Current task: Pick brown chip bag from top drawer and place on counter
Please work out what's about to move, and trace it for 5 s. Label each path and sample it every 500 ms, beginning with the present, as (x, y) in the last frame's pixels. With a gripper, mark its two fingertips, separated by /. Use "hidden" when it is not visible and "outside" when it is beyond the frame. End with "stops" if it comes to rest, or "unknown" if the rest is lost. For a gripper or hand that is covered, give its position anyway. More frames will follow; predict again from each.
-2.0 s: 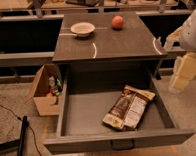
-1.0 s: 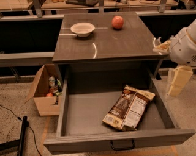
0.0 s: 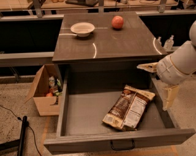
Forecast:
brown chip bag: (128, 108) (128, 108) (128, 108) (128, 108) (128, 108) (128, 108) (128, 108) (128, 108) (128, 108) (133, 104) (141, 98)
robot gripper: (137, 67)/(165, 110) (131, 71)/(161, 109) (127, 76)/(157, 112) (123, 81)/(153, 115) (119, 87)/(149, 118) (116, 91)/(147, 118) (115, 94)/(146, 118) (118, 98)/(142, 115) (120, 101)/(137, 112) (128, 99)/(139, 106) (139, 93)/(149, 99)

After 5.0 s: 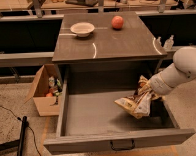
brown chip bag: (141, 98) (149, 89) (155, 78) (161, 67) (162, 57) (158, 48) (150, 41) (143, 40) (136, 40) (131, 39) (131, 38)
robot gripper: (139, 93)/(149, 99) (148, 82)/(157, 89) (155, 71)/(163, 79) (160, 59)/(169, 68) (161, 50)/(170, 59) (158, 41)/(166, 51) (150, 35)/(158, 44) (142, 34)/(149, 43) (134, 34)/(141, 42) (129, 29)/(136, 45) (131, 17)/(141, 53)

